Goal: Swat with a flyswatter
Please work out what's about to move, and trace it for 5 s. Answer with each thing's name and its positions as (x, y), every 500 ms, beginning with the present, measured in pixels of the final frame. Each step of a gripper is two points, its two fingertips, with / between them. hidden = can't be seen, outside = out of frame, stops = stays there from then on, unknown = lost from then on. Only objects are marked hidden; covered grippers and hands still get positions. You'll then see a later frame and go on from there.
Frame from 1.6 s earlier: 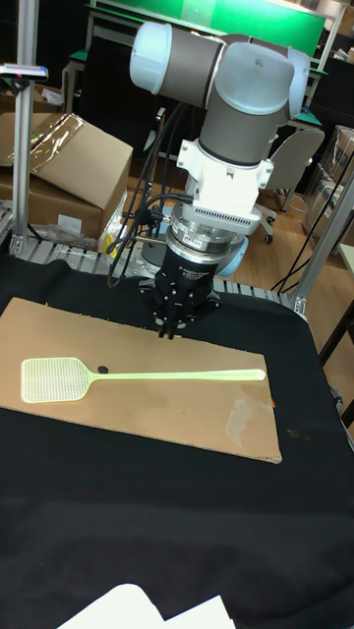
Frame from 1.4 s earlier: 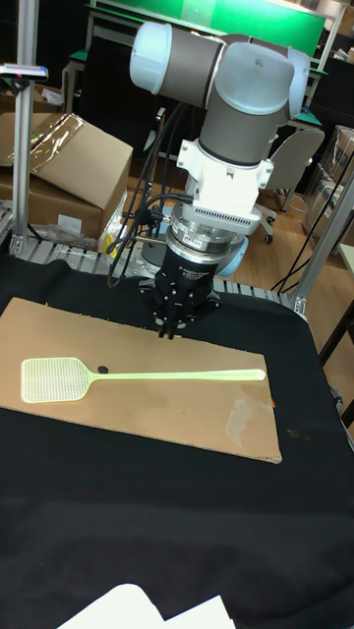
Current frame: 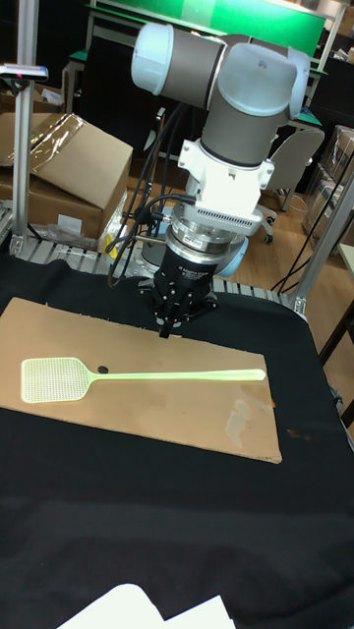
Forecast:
black two-finger gripper: (161, 336)/(166, 337) (161, 338)/(165, 339) (160, 339)/(164, 340) (160, 339)/(164, 340) (161, 344)/(166, 344) (163, 348)/(167, 349) (160, 351)/(165, 352) (158, 354)/(163, 355) (158, 357)/(163, 358) (157, 356)/(161, 357) (154, 353)/(158, 353)

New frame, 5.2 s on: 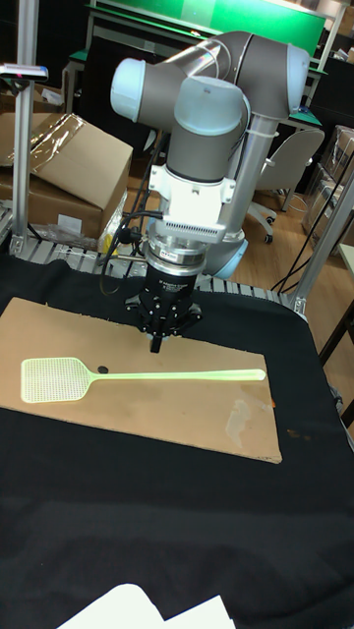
black two-finger gripper: (153, 352)/(157, 352) (152, 357)/(165, 358) (151, 370)/(171, 370) (149, 394)/(172, 391) (141, 396)/(167, 385) (141, 394)/(164, 378) (147, 394)/(164, 376) (154, 394)/(166, 374) (166, 391)/(173, 371) (178, 388)/(181, 369) (184, 386)/(185, 367)

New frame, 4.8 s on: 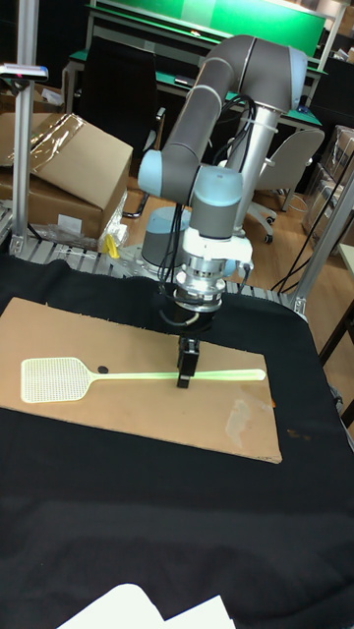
light green flyswatter: (139, 377) (140, 376) (141, 374) (143, 364) (144, 356) (144, 356) (144, 356) (145, 355) (145, 355) (146, 354) (149, 347)
black two-finger gripper: (183, 387)/(184, 368) (186, 386)/(187, 367) (189, 384)/(190, 365) (189, 379)/(191, 361) (189, 375)/(191, 358) (186, 373)/(190, 356) (184, 371)/(189, 355) (184, 369)/(188, 355) (185, 367)/(189, 356) (186, 365)/(189, 357) (186, 362)/(189, 355)

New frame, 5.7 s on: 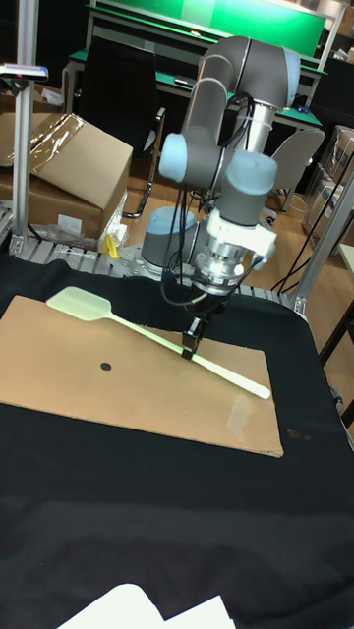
light green flyswatter: (152, 337) (148, 335) (148, 340) (150, 346) (159, 363) (168, 380) (173, 390) (180, 388) (189, 376) (188, 387) (187, 399)
black two-finger gripper: (186, 358)/(190, 353) (178, 362)/(183, 357) (173, 368)/(179, 364) (169, 375)/(177, 372) (179, 396)/(187, 393) (190, 418)/(198, 415) (193, 429)/(202, 425) (201, 426)/(209, 422) (210, 415)/(219, 411) (213, 423)/(222, 418) (216, 431)/(224, 426)

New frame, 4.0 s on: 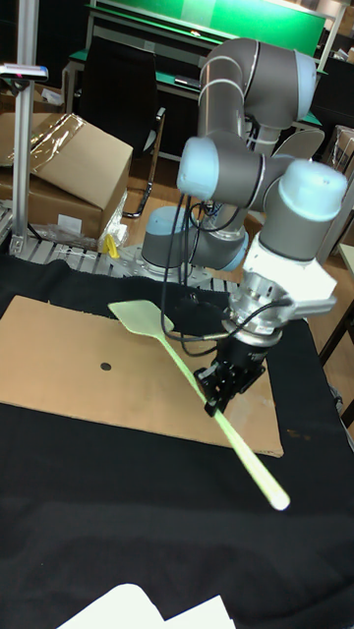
light green flyswatter: (189, 376) (188, 387) (187, 399) (186, 410) (199, 429) (199, 436) (192, 435) (185, 434) (182, 433) (176, 426) (164, 410)
black two-finger gripper: (210, 415)/(219, 411) (213, 423)/(222, 418) (216, 431)/(224, 426) (219, 439)/(227, 434) (231, 453)/(239, 448) (232, 458)/(239, 452) (224, 457)/(231, 451) (216, 455)/(224, 449) (211, 454)/(219, 449) (204, 449)/(212, 444) (190, 437)/(198, 433)

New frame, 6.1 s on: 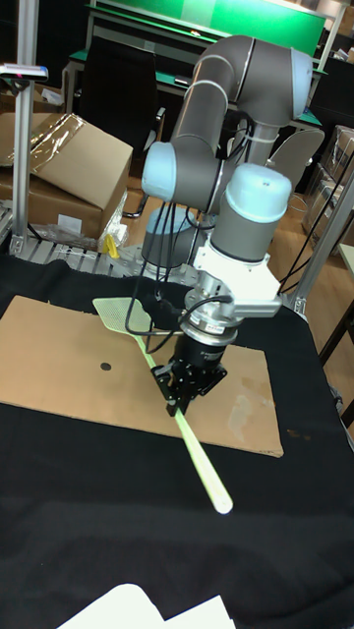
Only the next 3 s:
light green flyswatter: (159, 379) (154, 386) (148, 389) (141, 393) (135, 395) stops
black two-finger gripper: (172, 415)/(181, 413) (163, 423)/(173, 422) (154, 425)/(170, 421) (142, 424)/(169, 418) (132, 421)/(166, 413) (129, 407)/(163, 402) (127, 399)/(161, 396)

